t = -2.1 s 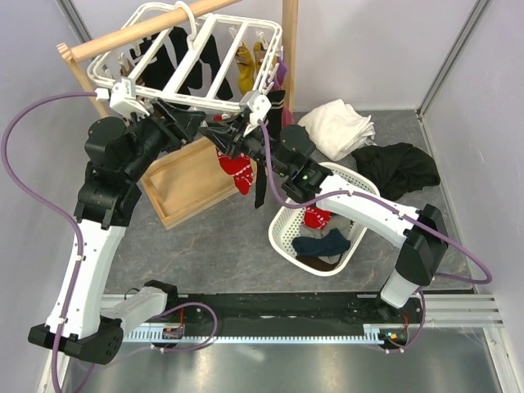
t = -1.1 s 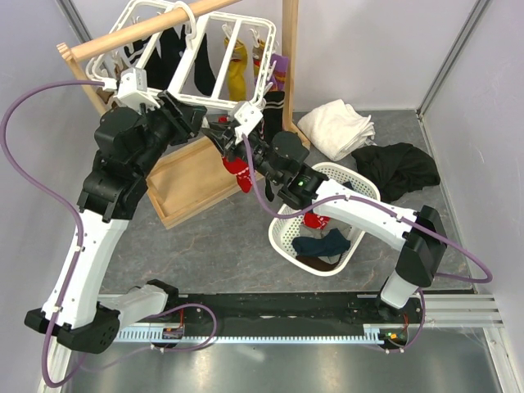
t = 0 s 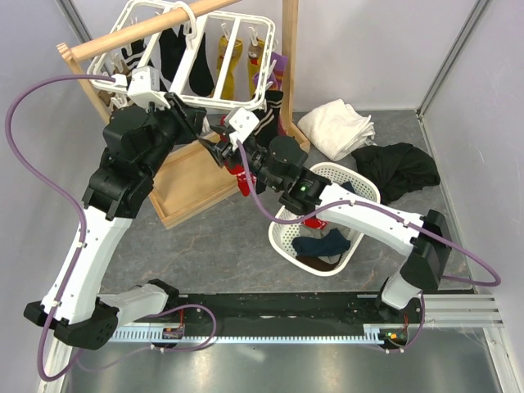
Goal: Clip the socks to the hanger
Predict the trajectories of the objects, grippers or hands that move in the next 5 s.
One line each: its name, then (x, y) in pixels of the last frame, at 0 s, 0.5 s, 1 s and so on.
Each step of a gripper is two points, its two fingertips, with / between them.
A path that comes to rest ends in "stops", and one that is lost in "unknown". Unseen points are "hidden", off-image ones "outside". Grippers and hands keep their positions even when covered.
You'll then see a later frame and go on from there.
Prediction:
red Santa Christmas sock: (318, 213) (318, 213) (318, 213) (318, 213) (318, 213) (318, 212) (316, 206) (316, 206) (314, 203) (316, 201) (316, 197)
robot's right gripper: (200, 139)/(210, 127) (220, 153)/(241, 131) (285, 176)/(311, 167) (312, 192)/(332, 191) (327, 195)/(334, 196) (323, 197)/(330, 198) (310, 182)/(324, 183) (320, 186)/(328, 187) (320, 192)/(325, 192) (326, 186)/(326, 186) (318, 182)/(318, 182)

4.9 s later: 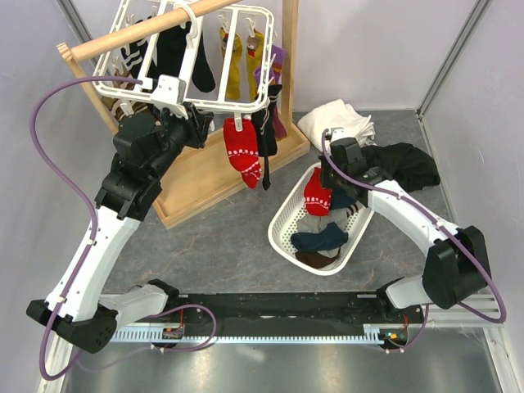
red Santa Christmas sock: (318, 192) (311, 212) (310, 214) (293, 199) (254, 186) (229, 170) (231, 157) (235, 148) stops
robot's right gripper: (322, 178)/(322, 178) (310, 198)/(310, 198) (309, 206)/(309, 206) (293, 185)/(293, 185) (257, 164)/(257, 164) (221, 158)/(221, 158) (223, 146)/(223, 146) (229, 135)/(229, 135) (229, 133)/(229, 133) (229, 130)/(229, 130) (230, 125)/(230, 125)

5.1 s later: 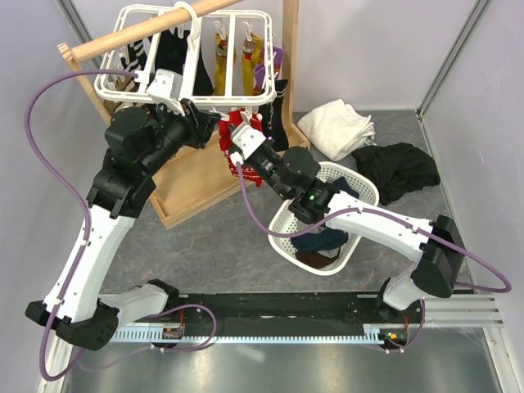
red patterned Christmas sock: (250, 147) (249, 146) (246, 145) (245, 146) (260, 138) (263, 139) (260, 136) (256, 138) (259, 137) stops
red Santa Christmas sock: (236, 145) (234, 144) (229, 144) (206, 150) (229, 148) (224, 144) (232, 145) (228, 146) (231, 146) (234, 146) (235, 146)
robot's left gripper: (214, 113)/(220, 115) (210, 116)/(225, 120) (192, 117)/(219, 124) (141, 117)/(176, 119) (147, 121)/(173, 121) (159, 109)/(173, 111) (161, 105)/(173, 107) (169, 103)/(175, 104) (174, 104)/(180, 105) (178, 107)/(184, 107) (178, 107)/(184, 106)
robot's right gripper: (230, 124)/(230, 124) (229, 121)/(229, 121) (224, 122)/(230, 115) (219, 132)/(236, 114) (229, 127)/(251, 107) (235, 129)/(257, 108) (236, 130)/(258, 108) (238, 133)/(261, 111) (239, 137)/(261, 110) (250, 158)/(271, 133) (296, 198)/(320, 189)

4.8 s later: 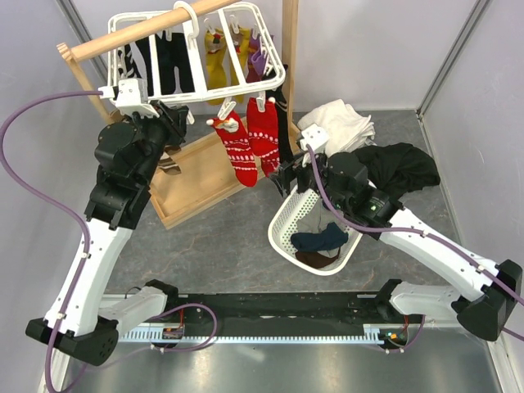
robot's right gripper: (271, 173)/(294, 156) (312, 199)/(337, 195) (322, 203)/(340, 200) (312, 189)/(323, 187) (330, 191)/(338, 191) (326, 190)/(335, 189) (325, 191)/(331, 190) (328, 190)/(328, 190) (322, 171)/(322, 171) (313, 201)/(313, 201) (309, 202)/(314, 201)

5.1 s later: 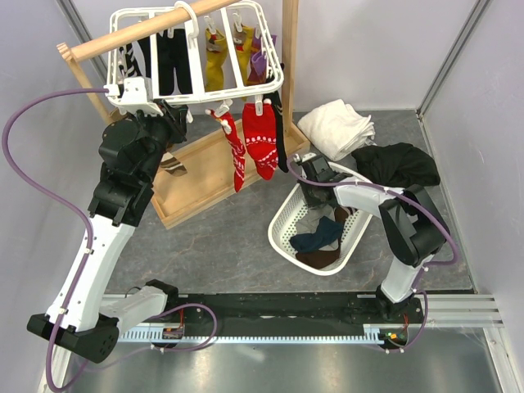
grey sock with black stripes: (315, 218) (316, 215) (300, 195) (266, 178) (221, 174) (208, 163) (208, 157) (209, 155) (209, 155) (207, 152) (198, 149)
navy sock: (318, 237) (319, 239) (303, 234) (298, 231) stops
robot's left gripper: (179, 106)/(184, 105) (179, 106)/(185, 106) (179, 106)/(184, 106) (181, 105)/(186, 104) (182, 106)/(187, 106) (183, 106)/(188, 106) (183, 106)/(189, 106) (184, 107)/(189, 107) (184, 108)/(189, 108) (169, 105)/(193, 104) (149, 106)/(179, 104)
robot's right gripper: (309, 202)/(313, 201) (313, 199)/(313, 199) (296, 171)/(296, 171) (261, 157)/(261, 157) (206, 159)/(206, 159) (198, 149)/(198, 149) (194, 136)/(194, 136) (191, 132)/(191, 132) (191, 128)/(191, 128) (188, 124)/(188, 124) (185, 127)/(191, 120)

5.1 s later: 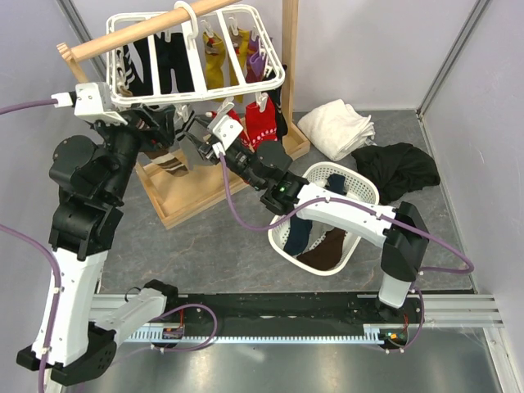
red patterned Christmas sock: (261, 134) (260, 135) (260, 135) (257, 136) (256, 137) (257, 135) (264, 131) (276, 118) (278, 113) (278, 109) (278, 108)
red Santa Christmas sock: (237, 146) (235, 147) (234, 147) (233, 147) (232, 147) (232, 146) (238, 144) (254, 133) (258, 130) stops
grey sock with black stripes: (195, 148) (192, 153) (188, 146) (191, 150) (182, 146) (187, 149) (190, 145) (222, 149) (225, 146) stops
robot's left gripper: (139, 108)/(171, 105) (113, 113)/(144, 106) (120, 109)/(149, 112) (124, 105)/(148, 115) (130, 105)/(146, 116) (138, 105)/(146, 111) (151, 106)/(153, 108) (176, 119)/(178, 120) (185, 121)/(188, 121) stops
robot's right gripper: (184, 131)/(194, 118) (202, 146)/(220, 125) (216, 166)/(232, 138) (221, 185)/(233, 155) (221, 188)/(232, 157) (221, 189)/(232, 158) (221, 191)/(231, 159) (209, 169)/(224, 140) (191, 145)/(209, 123) (185, 142)/(201, 125) (190, 131)/(195, 126)

